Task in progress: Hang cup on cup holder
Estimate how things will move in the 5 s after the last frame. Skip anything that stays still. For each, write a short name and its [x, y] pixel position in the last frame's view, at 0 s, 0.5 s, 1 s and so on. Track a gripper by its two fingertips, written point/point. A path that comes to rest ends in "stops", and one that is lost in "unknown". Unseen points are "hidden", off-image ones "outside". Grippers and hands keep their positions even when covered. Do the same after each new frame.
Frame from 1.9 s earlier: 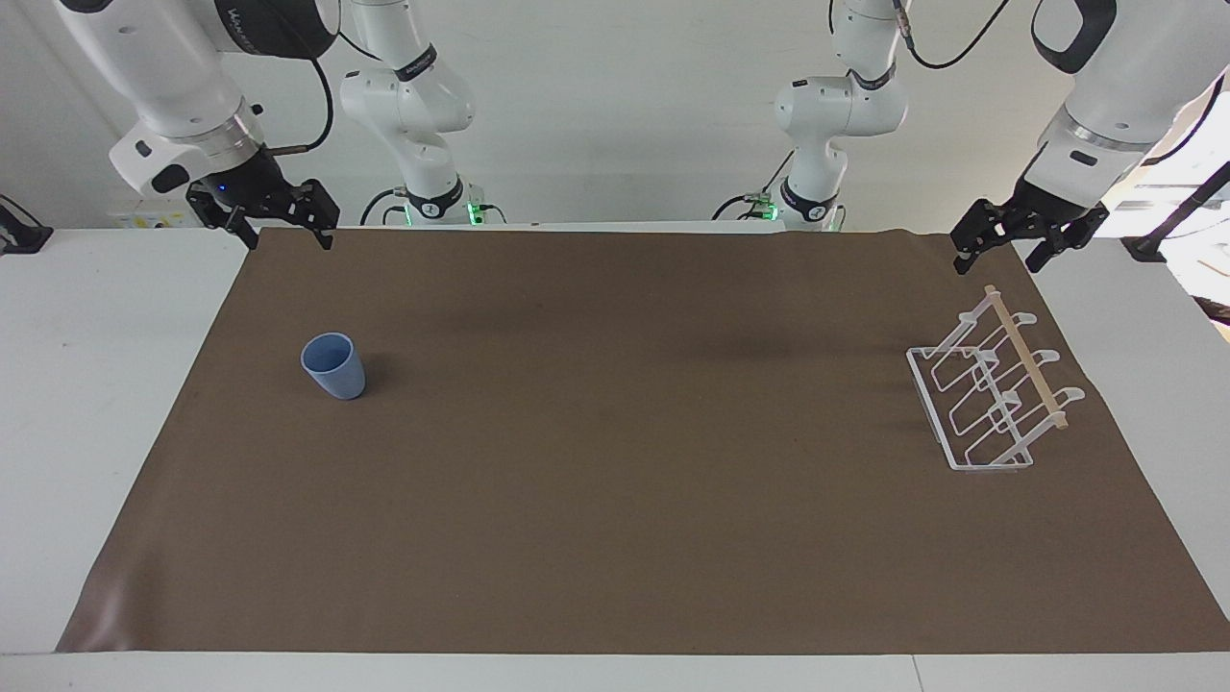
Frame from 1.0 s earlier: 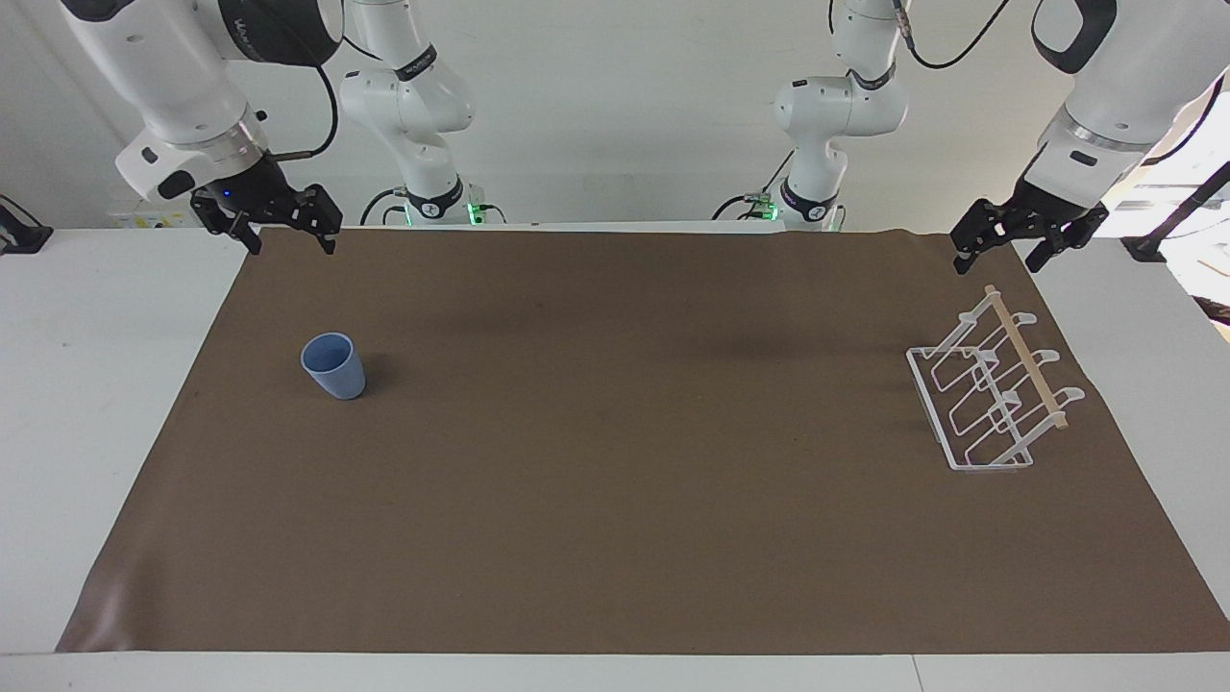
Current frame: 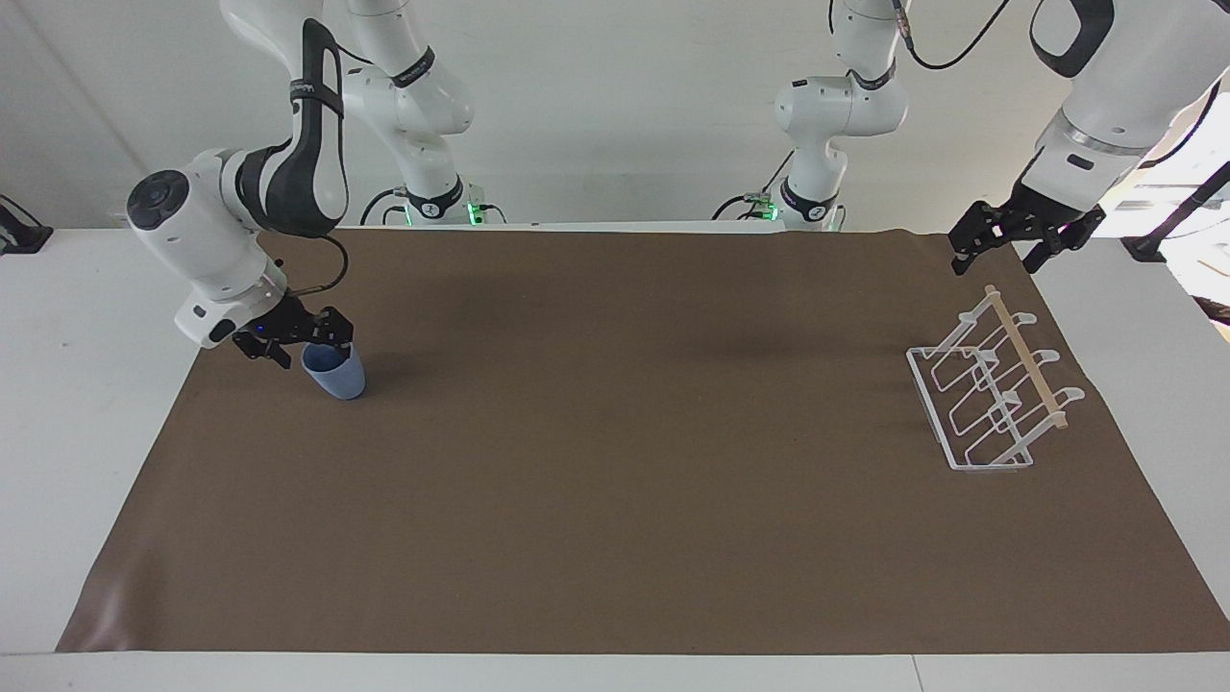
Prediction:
blue cup: [334, 365] [334, 365] [334, 365] [340, 359] [413, 323] [540, 292] [671, 277] [712, 264] [728, 259] stops
robot's left gripper: [961, 268]/[1027, 266] [960, 267]/[1026, 265] [960, 267]/[1026, 265] [963, 266]/[1029, 263] [953, 270]/[1012, 261] [862, 281]/[891, 249] [773, 263]/[774, 218] [734, 266]/[735, 219] [724, 281]/[726, 239] stops
robot's right gripper: [291, 365]/[346, 355] [279, 364]/[333, 353] [295, 370]/[332, 360] [319, 367]/[321, 366] [370, 337]/[372, 336] [516, 301]/[518, 299] [661, 279]/[663, 278] [699, 267]/[701, 266] [709, 260]/[710, 260] stops

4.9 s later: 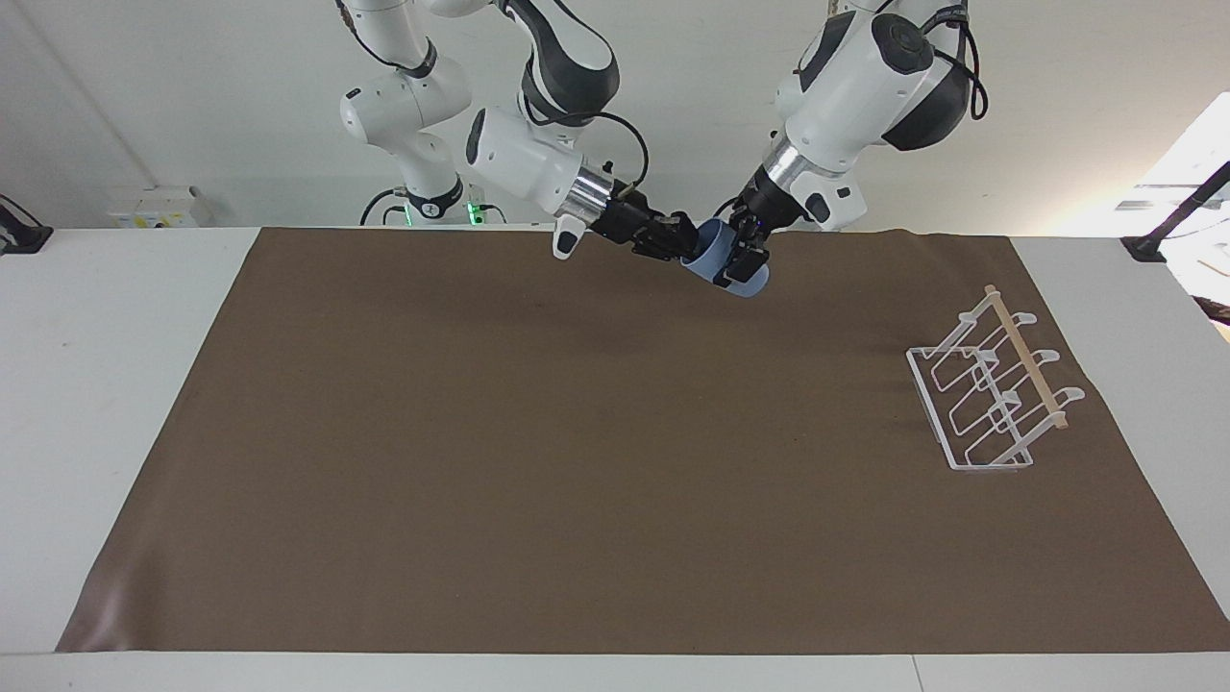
blue cup: [728, 259] [728, 259] [809, 289] [918, 315] [1028, 332] [1045, 354] [1039, 357] [1033, 371] [1021, 384] [1004, 400] [990, 410]
robot's left gripper: [721, 282]/[724, 245] [720, 282]/[724, 245] [774, 309]/[775, 272] [913, 334]/[915, 294] [1030, 359]/[1038, 309] [1048, 382]/[1045, 329] [1046, 387]/[1036, 338] [1042, 398]/[1029, 352] [1028, 411]/[1016, 365] [1026, 418]/[1012, 364] [1054, 382]/[1032, 323]
robot's right gripper: [707, 262]/[711, 261] [690, 273]/[712, 264] [629, 313]/[654, 302] [502, 349]/[545, 336] [331, 324]/[393, 324] [244, 263]/[310, 270] [255, 252]/[321, 259] stops

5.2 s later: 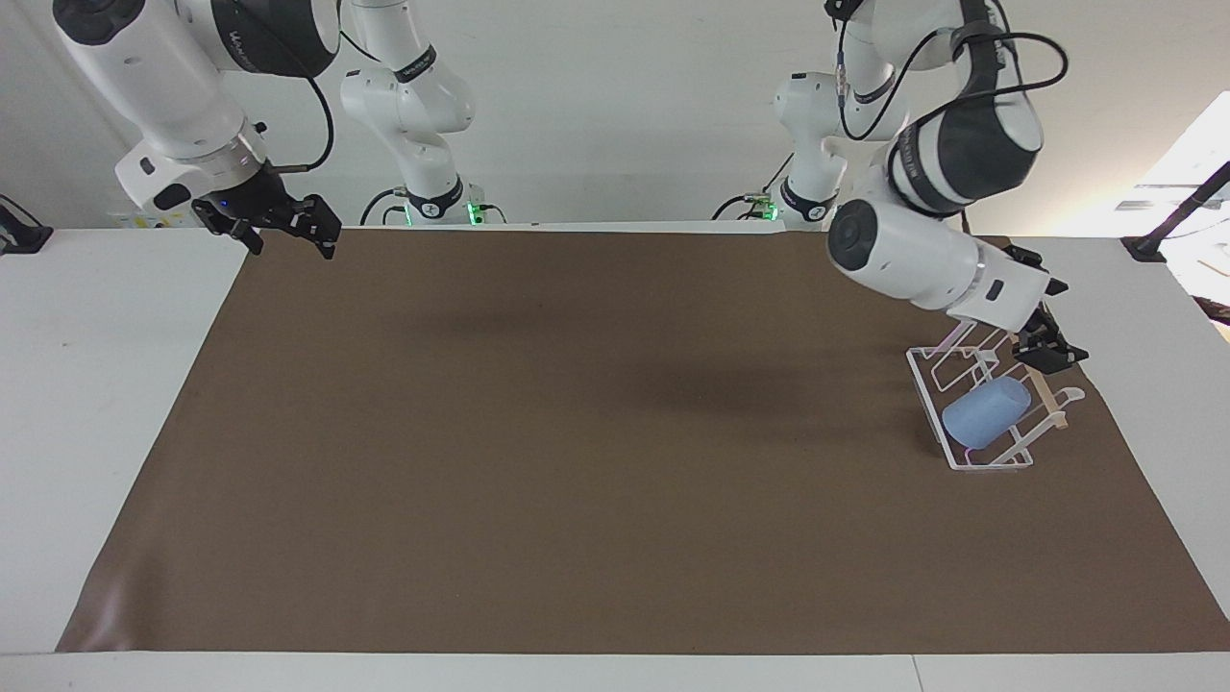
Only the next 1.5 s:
robot's left gripper: [1077, 358]/[1058, 296] [1021, 370]/[1040, 314] [965, 342]/[1008, 309] [940, 301]/[1002, 292]

